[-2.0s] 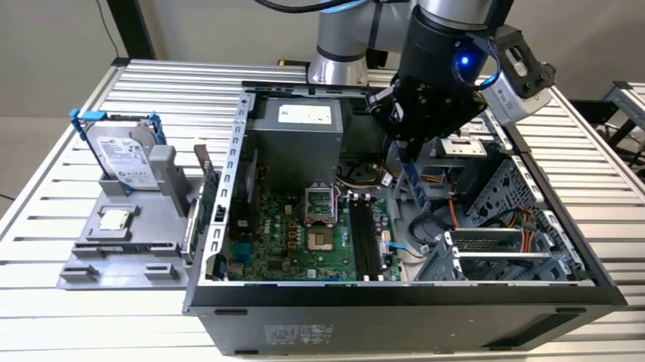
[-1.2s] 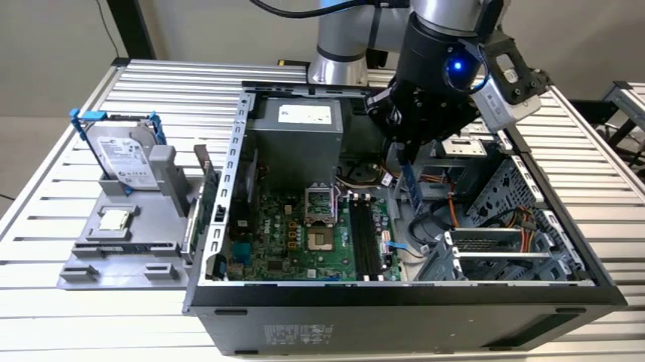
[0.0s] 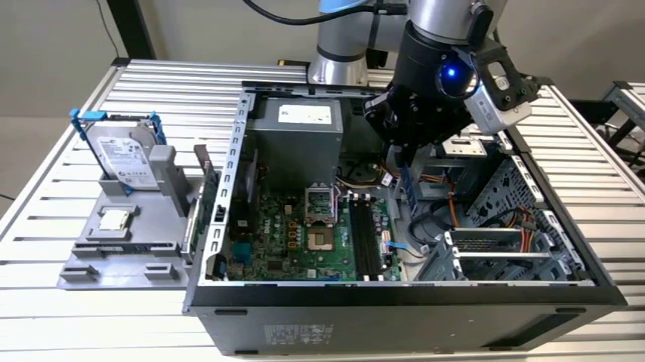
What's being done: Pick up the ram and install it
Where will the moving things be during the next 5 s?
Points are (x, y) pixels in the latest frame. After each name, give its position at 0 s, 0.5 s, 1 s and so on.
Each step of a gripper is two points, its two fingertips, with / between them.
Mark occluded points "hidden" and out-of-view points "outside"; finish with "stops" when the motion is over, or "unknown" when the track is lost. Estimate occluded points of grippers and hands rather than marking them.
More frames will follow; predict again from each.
blue RAM stick: (407, 184) (407, 184) (407, 186) (405, 189) (403, 194) (401, 198) (400, 202) (397, 206) (395, 210) (393, 214) (392, 216)
gripper: (402, 162)/(402, 162) (402, 162)/(402, 162) (402, 164)/(402, 164) (401, 167)/(401, 167) (399, 171)/(399, 171) (398, 175)/(398, 175) (396, 180)/(396, 180) (393, 184)/(393, 184) (391, 188)/(391, 188) (390, 192)/(390, 192) (389, 195)/(389, 195)

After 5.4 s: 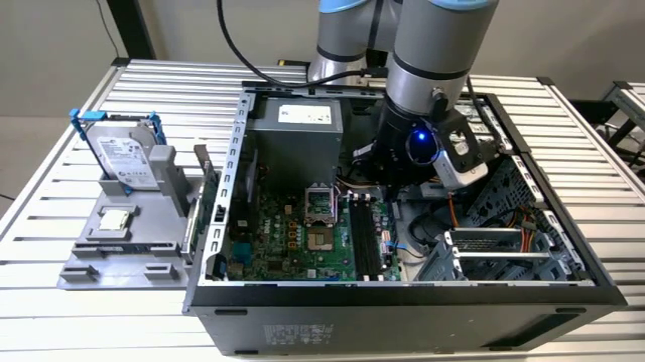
blue RAM stick: (391, 218) (390, 220) (389, 222) (387, 224) (386, 226) (385, 227) (384, 229) (383, 230) stops
gripper: (389, 197)/(389, 197) (388, 200)/(388, 200) (388, 204)/(388, 204) (386, 206)/(386, 206) (384, 208)/(384, 208) (383, 210)/(383, 210) (382, 211)/(382, 211) (381, 212)/(381, 212) stops

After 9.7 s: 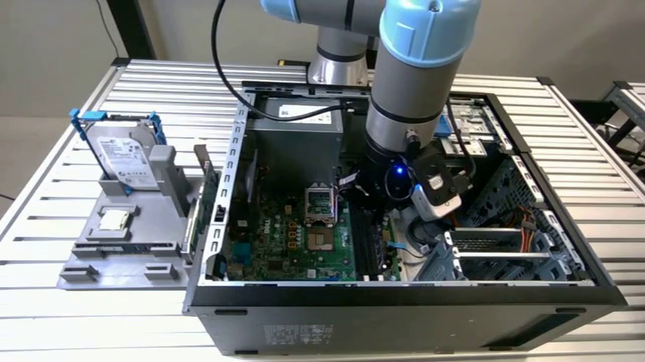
gripper: (375, 220)/(375, 220) (375, 220)/(375, 220) (374, 221)/(374, 221) (374, 221)/(374, 221) (374, 222)/(374, 222) (402, 216)/(348, 217) (402, 216)/(348, 217) (406, 209)/(350, 210) (408, 205)/(351, 206) (378, 210)/(378, 210) (378, 210)/(378, 210)

